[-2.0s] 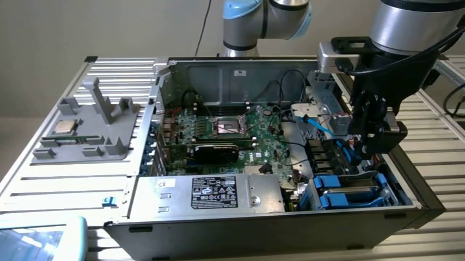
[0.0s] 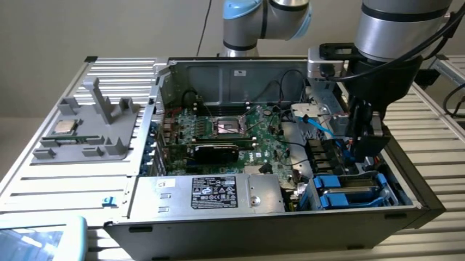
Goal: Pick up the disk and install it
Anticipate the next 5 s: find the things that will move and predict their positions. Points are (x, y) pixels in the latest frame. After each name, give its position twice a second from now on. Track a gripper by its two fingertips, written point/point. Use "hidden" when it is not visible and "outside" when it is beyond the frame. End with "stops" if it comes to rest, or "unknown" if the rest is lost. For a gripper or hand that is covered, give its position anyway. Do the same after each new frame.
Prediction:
gripper: (352, 136)/(356, 158) (353, 136)/(356, 158) (352, 136)/(354, 158) (352, 136)/(354, 158) (352, 141)/(353, 155) (352, 142)/(353, 153) (352, 140)/(353, 151) (350, 141)/(351, 152) (349, 144)/(349, 155) (347, 147)/(348, 158) (347, 148)/(348, 159)

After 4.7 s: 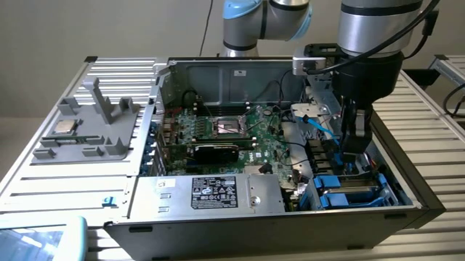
gripper: (347, 148)/(347, 158) (347, 148)/(348, 159) (347, 147)/(348, 159) (349, 143)/(350, 160) (355, 136)/(357, 153) (362, 127)/(364, 144) (368, 121)/(371, 139) stops

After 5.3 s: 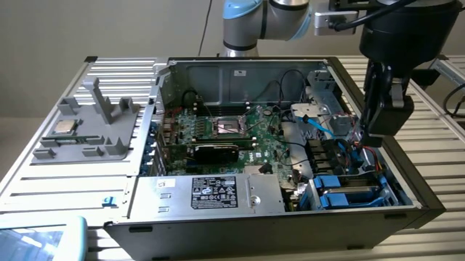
gripper: (369, 124)/(371, 142) (370, 125)/(372, 145) (371, 128)/(373, 149) (374, 131)/(375, 153) (372, 130)/(375, 153) (371, 129)/(375, 152) (375, 138)/(380, 163) (377, 143)/(382, 169) (375, 143)/(381, 168) (372, 143)/(381, 168) (368, 143)/(379, 169)

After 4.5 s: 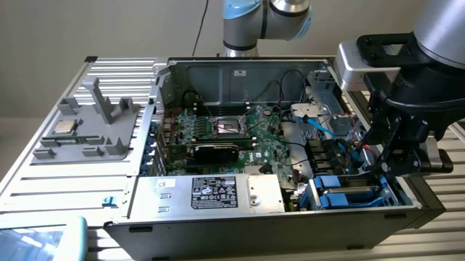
gripper: (372, 143)/(381, 168) (368, 143)/(379, 169) (364, 146)/(375, 171) (365, 148)/(376, 172) (365, 150)/(377, 174) (367, 155)/(376, 174) stops

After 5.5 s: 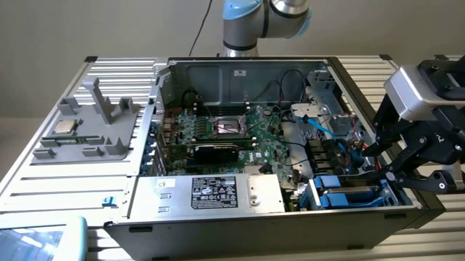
gripper: (371, 154)/(379, 174) (376, 154)/(385, 173) (380, 153)/(389, 173) (379, 153)/(387, 173) (376, 158)/(385, 178) (374, 160)/(384, 180) (374, 160)/(384, 180) (374, 161)/(384, 182) (376, 160)/(385, 181) (375, 163)/(384, 183) (372, 166)/(381, 186)

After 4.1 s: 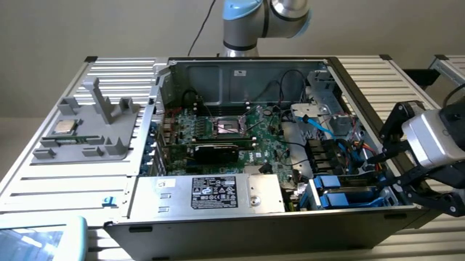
gripper: (376, 160)/(385, 181) (374, 164)/(383, 184) (371, 166)/(380, 186) (368, 167)/(378, 187) (371, 167)/(382, 186) (370, 164)/(381, 183) (369, 163)/(379, 182) (367, 161)/(377, 180) (366, 162)/(376, 180) (365, 162)/(375, 180) (367, 166)/(372, 176)

